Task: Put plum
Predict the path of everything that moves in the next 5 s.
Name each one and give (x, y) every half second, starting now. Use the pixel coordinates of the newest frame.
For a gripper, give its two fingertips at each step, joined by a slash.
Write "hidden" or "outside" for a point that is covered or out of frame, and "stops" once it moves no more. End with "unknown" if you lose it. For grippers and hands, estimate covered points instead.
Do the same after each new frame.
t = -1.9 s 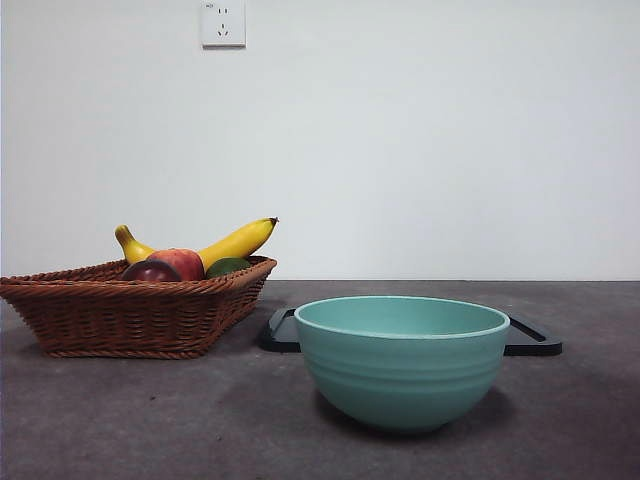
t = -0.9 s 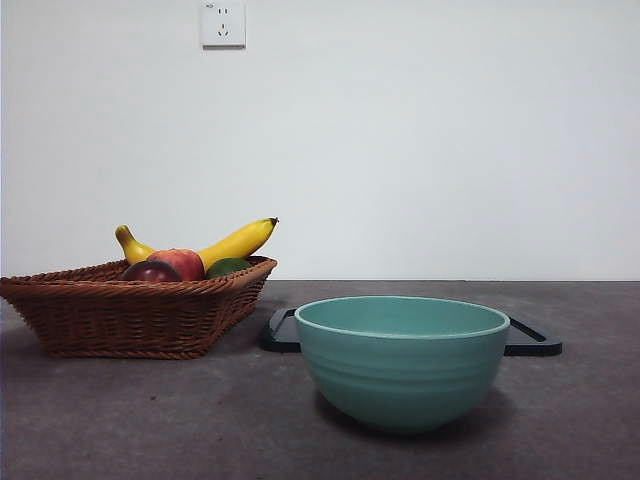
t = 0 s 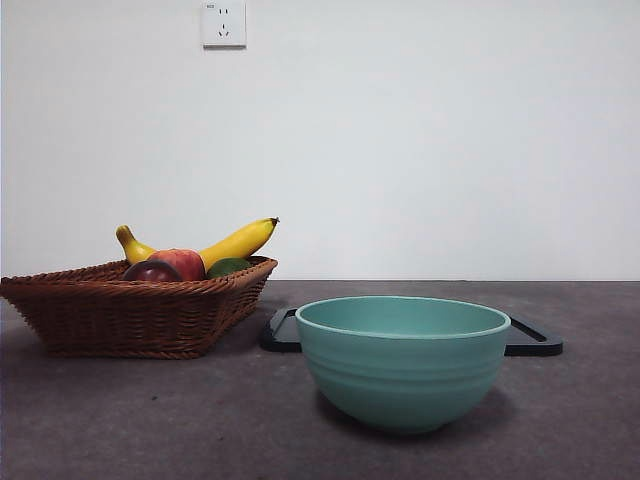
dark red plum: (151, 288) (151, 288) (151, 288) (151, 288) (151, 288) (155, 263) (200, 157) (333, 174) (397, 289) (405, 329) (397, 348)
left gripper: outside outside (48, 113)/(122, 75) (100, 198)/(172, 181) (116, 264)/(182, 257) (127, 272)/(184, 268) (176, 174)/(239, 160) (302, 196)/(384, 173) (369, 313)/(451, 305) (378, 350)/(459, 342) (366, 347)/(457, 340)

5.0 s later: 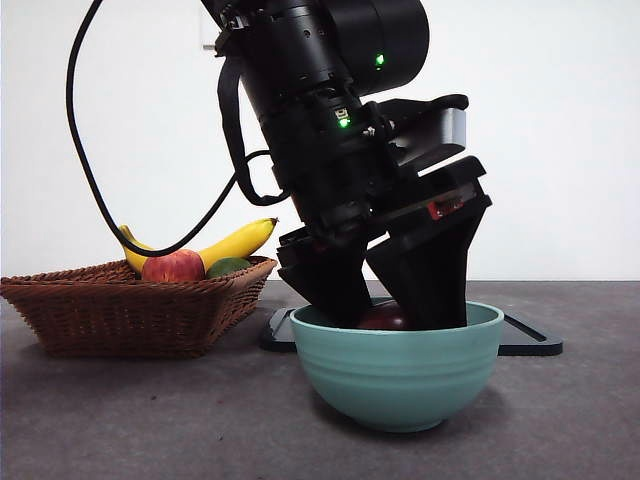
dark red plum: (397, 348) (405, 349) (405, 349) (405, 349) (405, 349) (405, 349) (405, 349) (405, 346) (389, 253) (392, 277) (399, 293)
teal bowl: (397, 363) (402, 364) (402, 364) (402, 364) (402, 364) (402, 364) (402, 364) (401, 361) (384, 262) (389, 282) (397, 302)
left gripper: (366, 356)/(458, 350) (360, 147)/(433, 112) (185, 45)/(257, 5) (95, 109)/(147, 0) (86, 109)/(138, 0) stops
right gripper: outside outside outside outside outside outside (449, 298)/(494, 313) (449, 325)/(466, 331) (432, 234)/(442, 240) (430, 263)/(438, 266) (434, 282)/(452, 290)

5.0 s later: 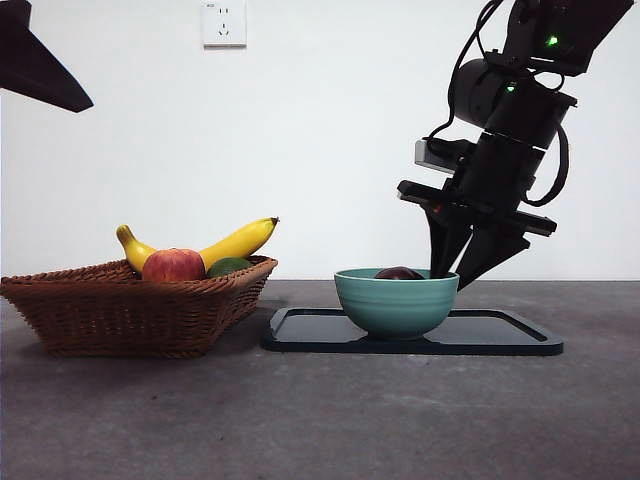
dark red plum: (399, 294) (399, 294) (399, 294) (399, 294) (399, 294) (399, 294) (399, 294) (399, 294) (399, 294) (405, 242) (292, 35)
left gripper: (86, 109)/(138, 0) (93, 105)/(144, 0) (99, 103)/(149, 0) (99, 103)/(149, 0) (151, 76)/(202, 0) (275, 64)/(328, 5) (347, 188)/(402, 167) (370, 266)/(425, 262) (382, 292)/(431, 290) (386, 235)/(433, 233) (268, 31)/(318, 19)
right gripper: (434, 283)/(453, 291) (509, 110)/(536, 124) (578, 0)/(606, 36) (606, 0)/(628, 33) (610, 0)/(631, 27) (610, 0)/(631, 27) (610, 0)/(631, 27) outside outside outside outside

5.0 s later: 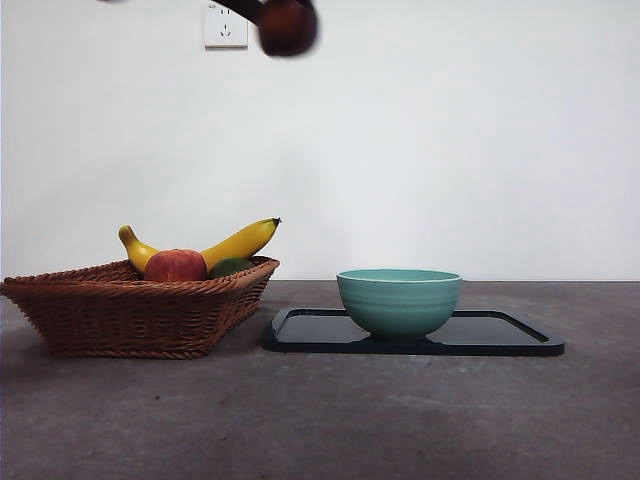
dark red plum: (287, 26) (159, 27) (136, 173) (138, 269) (129, 290) stops
left gripper: (263, 22)/(313, 10) (128, 18)/(190, 6) (110, 164)/(166, 159) (120, 265)/(175, 266) (110, 284)/(161, 289) (100, 278)/(161, 282) (112, 156)/(168, 142) (69, 38)/(122, 0) (29, 47)/(79, 0) (16, 50)/(65, 0) (16, 50)/(65, 0)
right gripper: outside outside outside outside outside outside outside (605, 0)/(629, 27) (605, 0)/(629, 27) (548, 28)/(590, 62) (460, 125)/(507, 149)

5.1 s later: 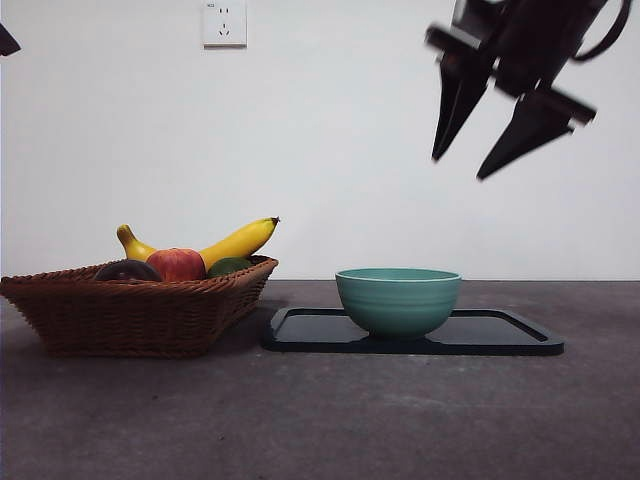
teal bowl: (398, 303) (398, 303) (397, 281) (409, 213) (444, 132) (421, 311) (419, 354) (414, 365) stops
right gripper: (435, 160)/(480, 178) (431, 258)/(469, 270) (438, 265)/(458, 273) (458, 194)/(469, 200) (500, 105)/(516, 113) (471, 283)/(487, 291) (469, 324)/(485, 333) (454, 333)/(492, 343) (469, 179)/(509, 197) (520, 9)/(554, 52) (562, 5)/(590, 50)

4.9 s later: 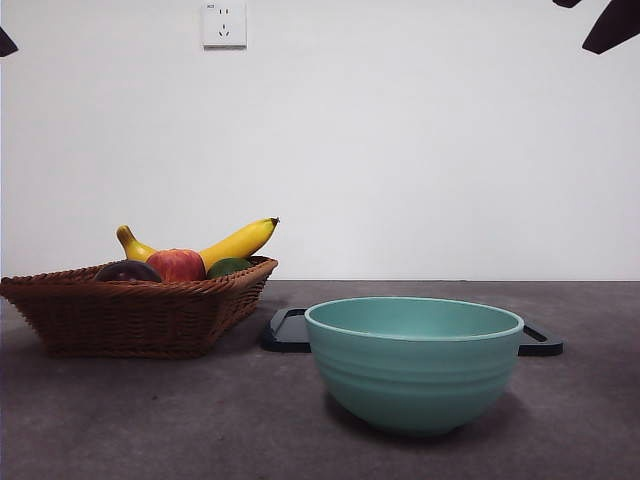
left gripper: (14, 51)/(64, 0) (14, 50)/(64, 0) (24, 6)/(72, 0) (24, 4)/(72, 0) (24, 4)/(72, 0) outside outside outside outside outside outside
right gripper: (562, 5)/(590, 50) (562, 5)/(590, 50) (572, 21)/(582, 34) (570, 21)/(580, 32) (564, 19)/(574, 30) stops

